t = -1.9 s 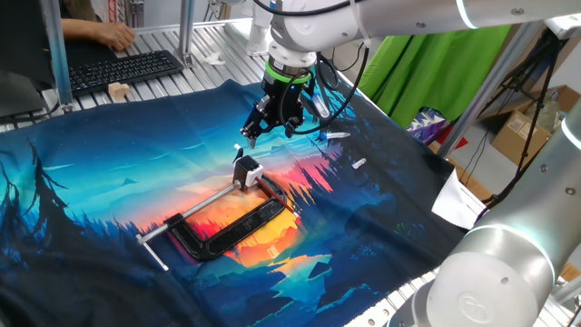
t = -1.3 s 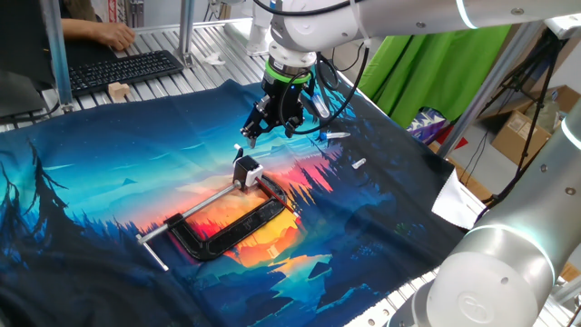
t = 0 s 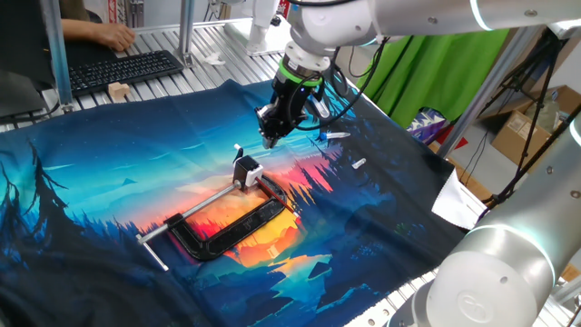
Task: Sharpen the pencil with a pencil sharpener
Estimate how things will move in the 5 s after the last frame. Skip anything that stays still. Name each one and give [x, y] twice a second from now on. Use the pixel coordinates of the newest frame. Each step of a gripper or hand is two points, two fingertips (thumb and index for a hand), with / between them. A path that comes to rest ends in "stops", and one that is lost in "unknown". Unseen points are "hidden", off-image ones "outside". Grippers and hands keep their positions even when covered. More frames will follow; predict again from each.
human hand: [133, 34]/[134, 40] [125, 32]/[127, 38] [98, 25]/[100, 31] [105, 30]/[104, 38] stops
gripper: [265, 147]/[269, 146] [266, 146]/[266, 146] [267, 147]/[267, 147] [264, 144]/[264, 144] [255, 133]/[255, 133] [247, 128]/[247, 128] [242, 126]/[242, 126] [240, 129]/[240, 129] stops

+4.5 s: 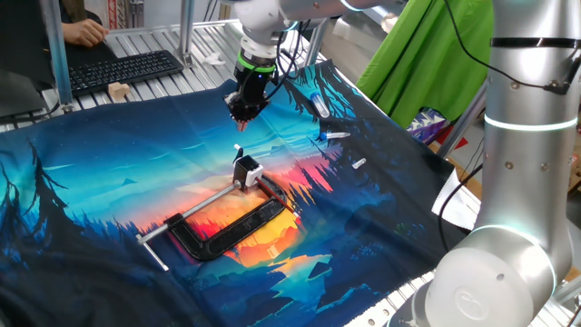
gripper: [239, 130]/[239, 130] [239, 130]/[239, 130] [239, 131]/[239, 131] [240, 131]/[240, 131] [229, 135]/[229, 135] [223, 140]/[223, 140] [220, 144]/[220, 144] [230, 143]/[230, 143] [248, 140]/[248, 140] [247, 140]/[247, 140] [226, 141]/[226, 141]

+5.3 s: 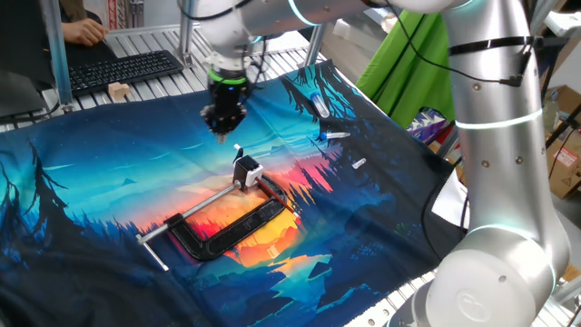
gripper: [220, 143]/[220, 143] [206, 151]/[206, 151] [216, 145]/[216, 145] [220, 143]/[226, 142] [220, 142]/[229, 140] [219, 142]/[229, 140] [219, 142]/[229, 140] [219, 142]/[229, 140] [222, 141]/[236, 139] [227, 141]/[233, 139] [230, 142]/[234, 141]

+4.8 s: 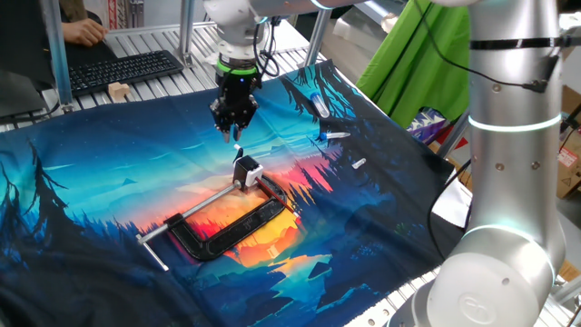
gripper: [228, 142]/[234, 140] [231, 141]/[231, 141] [231, 145]/[238, 143] [230, 146]/[237, 145] [229, 147]/[236, 146] [230, 148]/[236, 146] [230, 148]/[236, 146] [232, 147]/[234, 147] [229, 148]/[232, 148] [225, 151]/[228, 151] [221, 156]/[224, 155]

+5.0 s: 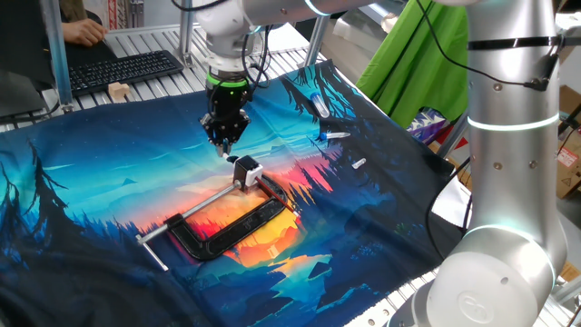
gripper: [221, 156]/[224, 155] [219, 158]/[222, 158] [219, 161]/[222, 160] [220, 162]/[223, 162] [222, 163]/[224, 162] [223, 163]/[226, 162] [226, 163]/[228, 162] [229, 162]/[232, 161] [232, 160]/[235, 160] [235, 159]/[237, 158] [239, 154]/[241, 153]

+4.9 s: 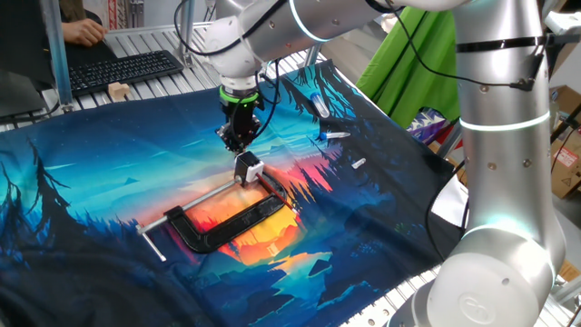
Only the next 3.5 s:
human hand: [103, 31]/[103, 38] [103, 31]/[103, 38] [103, 30]/[102, 37] [102, 29]/[102, 36] [102, 27]/[102, 35] [127, 32]/[138, 41] [137, 36]/[153, 48] [138, 37]/[155, 48]
gripper: [238, 156]/[241, 155] [236, 149]/[239, 148] [233, 144]/[235, 143] [228, 142]/[231, 141] stops

